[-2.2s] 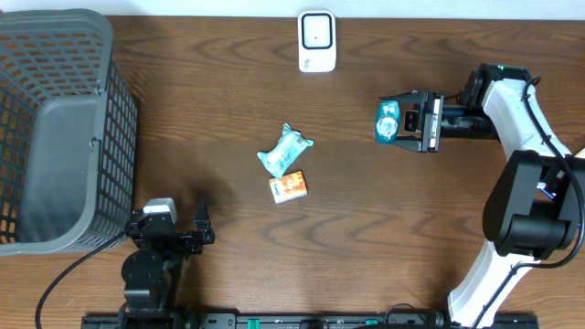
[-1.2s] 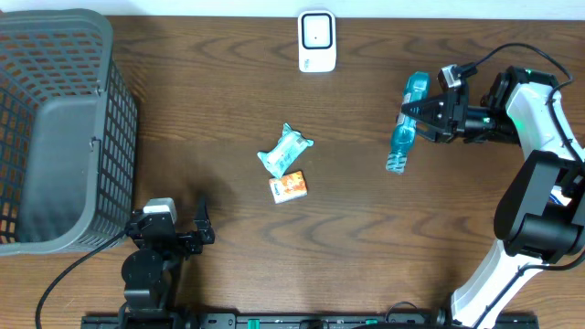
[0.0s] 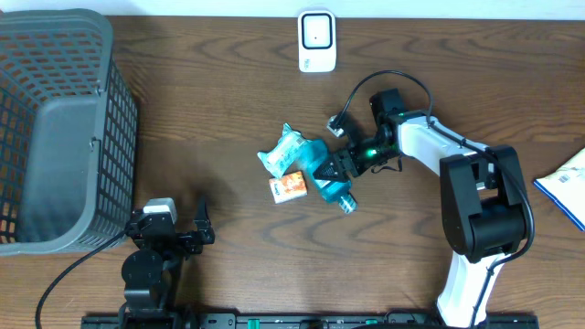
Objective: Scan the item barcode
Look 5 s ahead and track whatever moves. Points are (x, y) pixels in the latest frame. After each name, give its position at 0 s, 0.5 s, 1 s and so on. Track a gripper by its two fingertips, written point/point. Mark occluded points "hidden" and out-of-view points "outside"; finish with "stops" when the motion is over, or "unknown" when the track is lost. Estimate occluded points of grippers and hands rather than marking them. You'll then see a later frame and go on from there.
blue mouthwash bottle: (324, 174) (318, 177) (320, 173) (326, 166) (331, 159) (340, 154) (332, 160) (320, 172) (300, 182) (268, 204) (259, 211)
small orange tissue pack: (288, 186) (275, 202) (272, 205) (272, 205) (272, 205) (272, 205) (272, 205) (272, 205) (263, 211) (240, 228) (233, 234)
right gripper: (314, 175)/(320, 177) (313, 159)/(324, 165) (312, 165)/(324, 162) (310, 176)/(323, 162) (309, 186)/(323, 162) (314, 183)/(332, 155) (315, 173)/(333, 155) (313, 170)/(325, 167) (305, 176)/(314, 176) (301, 183)/(304, 183) (289, 178)/(292, 181)

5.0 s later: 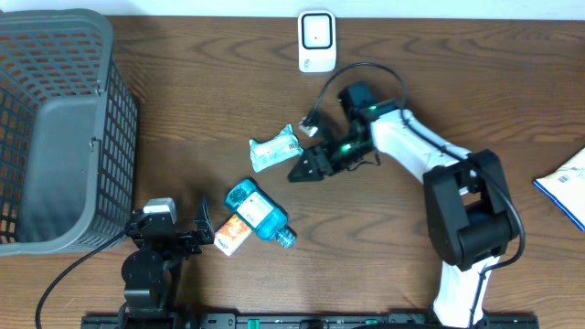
blue mouthwash bottle: (259, 211) (259, 211) (259, 213) (262, 207) (287, 197) (324, 190) (331, 189) (331, 189) (331, 189) (330, 188) (330, 183)
teal wipes packet: (276, 148) (276, 148) (276, 148) (277, 147) (286, 135) (294, 124) stops
right gripper: (289, 178)/(292, 181) (269, 223)/(277, 222) (260, 233)/(278, 214) (262, 227)/(279, 207) (281, 213)/(301, 194) (301, 202)/(337, 182) (307, 185)/(346, 170) (312, 171)/(349, 159) (312, 179)/(356, 168) (319, 196)/(363, 186) (328, 209)/(367, 200)

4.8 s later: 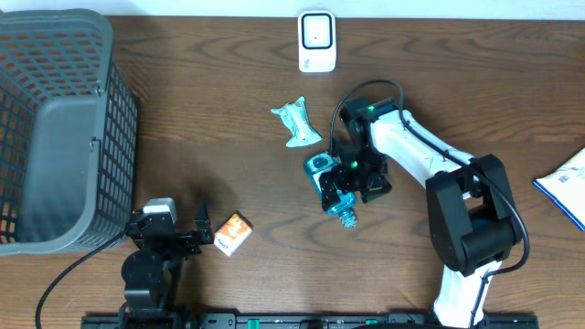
blue mouthwash bottle: (330, 186) (330, 178) (330, 171) (330, 161) (332, 158) (334, 155) (337, 162) (341, 176) (344, 187) stops
right gripper: (326, 209)/(367, 201) (330, 208)/(368, 199) (332, 208)/(367, 196) (337, 203)/(352, 198) (339, 200)/(354, 195) (342, 196)/(356, 191) (341, 194)/(358, 189) (338, 193)/(360, 187) (337, 183)/(368, 183) (344, 151)/(389, 188) (346, 144)/(383, 206)

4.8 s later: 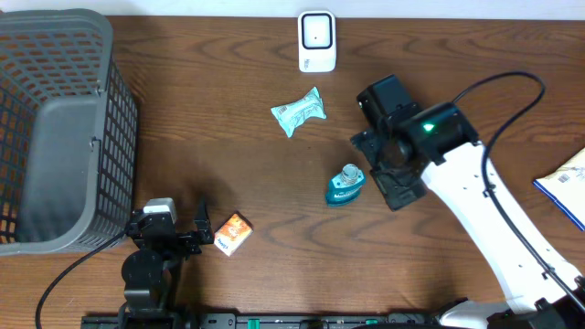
blue mouthwash bottle: (346, 186) (346, 186) (344, 187) (336, 154) (341, 144) (346, 130) (353, 106) (359, 87) (362, 82) (364, 84) (363, 89)
right gripper: (353, 141)/(393, 207) (335, 149)/(368, 204) (337, 160)/(360, 193) (334, 141)/(348, 155) (337, 133)/(348, 146) (340, 118)/(351, 133) (343, 106)/(353, 105) (346, 100)/(354, 78) (353, 102)/(360, 71) (362, 108)/(369, 73) (363, 107)/(375, 76)

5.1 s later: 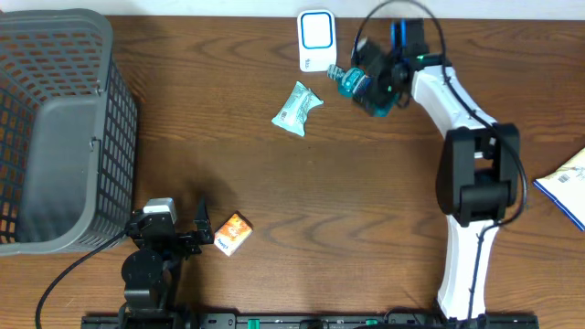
blue mouthwash bottle: (363, 90) (359, 96) (355, 101) (363, 99) (367, 99) (362, 102) (357, 104) (355, 118) (345, 129) (323, 145) (306, 162)
right gripper: (363, 107)/(376, 77) (355, 110)/(369, 83) (346, 112)/(363, 89) (356, 111)/(371, 90) (361, 108)/(375, 90) (356, 112)/(370, 94) (351, 116)/(365, 98) (349, 129)/(363, 111) (338, 139)/(352, 123) (315, 157)/(330, 139) (290, 174)/(309, 155)

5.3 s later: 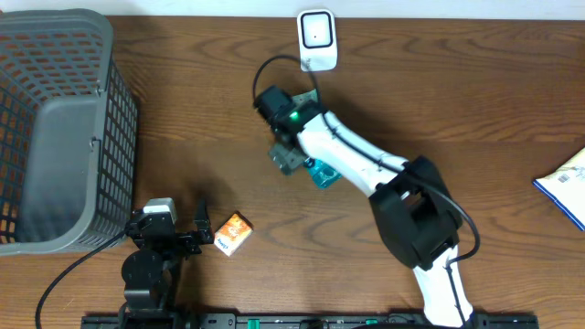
blue mouthwash bottle: (312, 161) (316, 162) (320, 162) (325, 148) (327, 115) (324, 69) (324, 60) (325, 52) (335, 55) (440, 69) (532, 128)
right gripper: (284, 170)/(310, 150) (290, 164)/(314, 146) (295, 158)/(317, 142) (301, 140)/(322, 126) (306, 107)/(327, 94) (309, 63)/(330, 51) (310, 59)/(331, 48) (312, 56)/(332, 44) (320, 54)/(341, 42) (424, 51)/(451, 46) (526, 102)/(551, 110)

